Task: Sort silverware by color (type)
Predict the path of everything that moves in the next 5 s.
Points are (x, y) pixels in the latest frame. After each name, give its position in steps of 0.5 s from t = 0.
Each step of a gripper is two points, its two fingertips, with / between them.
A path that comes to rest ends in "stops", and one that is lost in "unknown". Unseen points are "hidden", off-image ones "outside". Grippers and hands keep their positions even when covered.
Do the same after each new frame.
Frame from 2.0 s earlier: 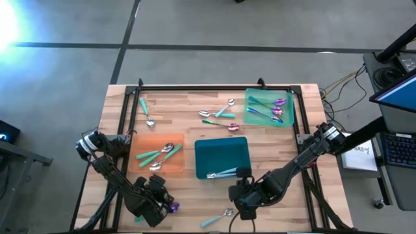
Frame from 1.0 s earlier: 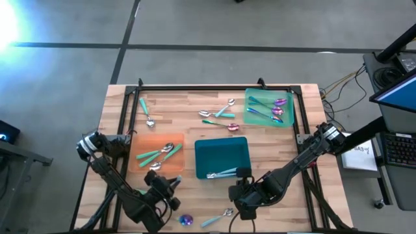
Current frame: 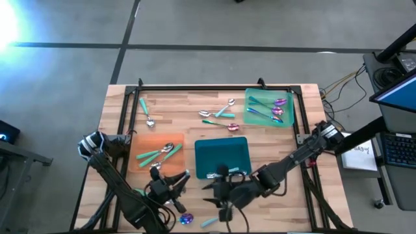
small spoon with light blue handle: (178, 181) (183, 174) (188, 168) (194, 164) hidden hidden hidden hidden (224, 158) stops
robot's left gripper: (188, 173)/(188, 174) (192, 165)/(193, 166) (195, 160)/(196, 161) (196, 159)/(197, 160) (196, 160)/(202, 166) (193, 176)/(197, 183) (176, 209)/(178, 217) (178, 221)/(179, 230) (173, 218)/(174, 226) (172, 217)/(173, 221) (178, 221)/(178, 221)
robot's right gripper: (204, 198)/(204, 189) (192, 175)/(194, 166) (191, 166)/(192, 159) (194, 160)/(194, 159) (207, 154)/(208, 154) (223, 155)/(223, 154) (224, 158)/(226, 153) (227, 177)/(228, 171) (231, 186)/(232, 180) (233, 188)/(234, 183) (234, 190)/(235, 185)

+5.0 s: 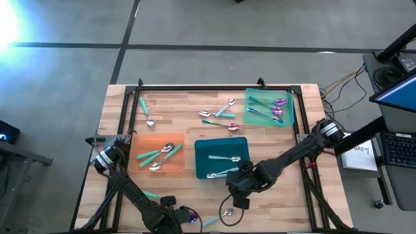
iridescent purple spoon: (176, 221) (199, 203) (203, 179) (201, 164) (199, 152) (204, 145) (208, 145) (210, 150) (213, 153) (216, 153) (217, 153)
robot's left gripper: (178, 221)/(178, 221) (203, 195)/(203, 195) (210, 166)/(210, 166) (209, 156)/(209, 156) (202, 144)/(202, 144) (211, 134)/(211, 134) (213, 137)/(213, 137) (214, 147)/(214, 147) (217, 146)/(217, 146) (221, 147)/(221, 147) (221, 146)/(221, 146)
robot's right gripper: (234, 190)/(235, 185) (229, 186)/(229, 180) (218, 179)/(219, 171) (217, 161)/(219, 154) (219, 155)/(220, 148) (215, 152)/(216, 146) (214, 151)/(215, 145) (219, 162)/(217, 155) (217, 159)/(215, 152) (216, 157)/(215, 153) (215, 153)/(215, 153)

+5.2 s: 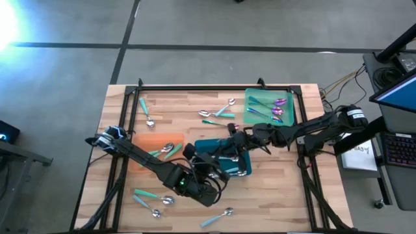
iridescent purple spoon: (218, 153) (240, 130) (262, 110) (265, 106) (265, 107) stops
robot's left gripper: (221, 146)/(221, 146) (221, 147)/(226, 152) (219, 147)/(225, 153) (217, 150)/(222, 156) (214, 148)/(219, 154) (206, 142)/(212, 148) (192, 143)/(197, 148) (187, 148)/(189, 155) (184, 139)/(186, 144) (190, 136)/(192, 141) (203, 140)/(206, 144)
robot's right gripper: (216, 150)/(216, 150) (229, 138)/(229, 138) (260, 109)/(260, 109) (267, 111)/(267, 111) (267, 114)/(267, 113) (265, 113)/(268, 110) (248, 112)/(250, 109) (239, 117)/(242, 113) (231, 118)/(233, 113) (229, 116)/(230, 111) (229, 116)/(229, 114)

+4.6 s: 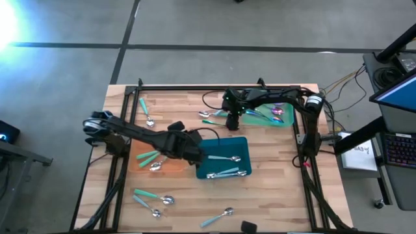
spoon with mint green handle: (216, 114) (217, 112) (214, 110) (209, 105) (205, 109) (201, 112) (201, 115) (205, 119) (197, 135) (180, 147) (163, 153)
robot's left gripper: (191, 136)/(194, 141) (207, 140)/(211, 144) (214, 136)/(218, 140) (208, 127)/(211, 130) (205, 119)/(211, 124) (203, 111)/(211, 115) (208, 112)/(209, 113) (208, 114)/(209, 114) (209, 137)/(209, 137) (182, 143)/(182, 144) (160, 147)/(163, 151)
robot's right gripper: (228, 116)/(230, 112) (229, 116)/(230, 114) (227, 114)/(227, 112) (222, 112)/(222, 110) (219, 123)/(219, 120) (216, 123)/(216, 120) (212, 119)/(212, 117) (217, 121)/(217, 120) (229, 127)/(229, 122) (231, 124)/(231, 121) (234, 121)/(235, 118)

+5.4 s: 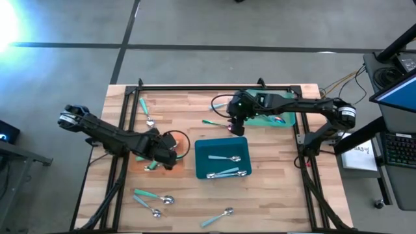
small spoon with light blue handle: (224, 105) (224, 105) (224, 105) (224, 104) (223, 105) (223, 106) (218, 101) (203, 112) (198, 120) (195, 126) (200, 132)
robot's left gripper: (167, 144)/(171, 151) (171, 141)/(176, 148) (172, 141)/(178, 148) (172, 140)/(178, 146) (171, 140)/(177, 146) (172, 138)/(178, 145) (175, 125)/(181, 131) (179, 121)/(187, 125) (183, 118)/(190, 122) (190, 120)/(191, 120) (197, 125)/(198, 126)
robot's right gripper: (228, 119)/(229, 115) (225, 111)/(226, 107) (225, 105)/(225, 101) (220, 101)/(221, 97) (221, 105)/(221, 101) (222, 104)/(222, 104) (216, 101)/(216, 100) (202, 111)/(202, 111) (195, 122)/(195, 121) (194, 123)/(194, 123) (202, 114)/(202, 113)

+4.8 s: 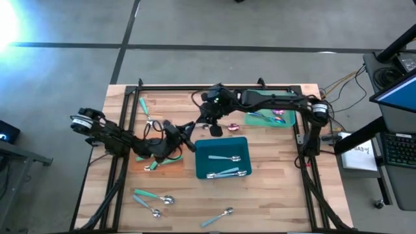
small spoon with light blue handle: (195, 127) (207, 139) (216, 152) stops
iridescent pink and green spoon: (221, 125) (221, 125) (221, 125) (221, 125) (221, 125) (221, 125) (221, 125) (221, 125) (221, 125) (215, 124) (212, 123)
robot's left gripper: (194, 122)/(194, 122) (205, 132)/(206, 133) (218, 141)/(219, 142) (218, 140)/(221, 145) (209, 127)/(212, 133) (209, 120)/(210, 125) (217, 119)/(216, 125) (214, 122)/(214, 127) (211, 120)/(211, 124) (202, 123)/(202, 124) (197, 124)/(197, 125)
robot's right gripper: (197, 122)/(197, 121) (208, 108)/(209, 104) (222, 117)/(223, 114) (229, 125)/(229, 122) (234, 123)/(234, 120) (238, 123)/(239, 119) stops

